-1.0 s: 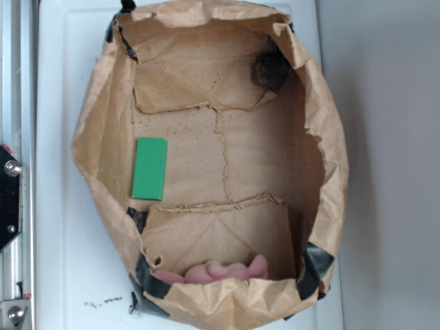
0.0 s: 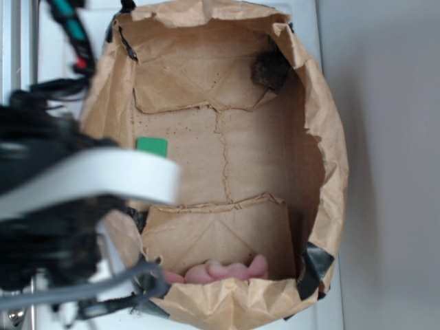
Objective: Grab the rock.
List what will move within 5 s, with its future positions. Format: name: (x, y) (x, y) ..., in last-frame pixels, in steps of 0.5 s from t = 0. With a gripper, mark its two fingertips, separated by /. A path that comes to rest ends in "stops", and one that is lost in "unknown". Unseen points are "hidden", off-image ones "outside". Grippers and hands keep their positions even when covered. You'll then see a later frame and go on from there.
black robot gripper: (86, 265)/(72, 165) (174, 202)/(152, 107) (232, 162)/(204, 71) (242, 158)/(214, 69) (242, 158)/(214, 69) (248, 158)/(221, 70) (252, 151)/(225, 67) (236, 153)/(208, 77) (267, 132)/(236, 59) (286, 121)/(254, 49) (285, 117)/(254, 46)

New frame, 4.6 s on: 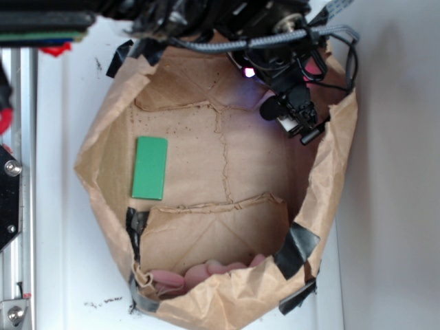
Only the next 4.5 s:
black robot gripper: (289, 120)/(256, 48) (284, 116)/(254, 46) (281, 110)/(255, 46) (282, 101)/(259, 50) (283, 93)/(264, 54) (273, 91)/(255, 52) (263, 89)/(247, 50) (246, 80)/(232, 39) (212, 77)/(204, 33) (162, 125)/(163, 71)

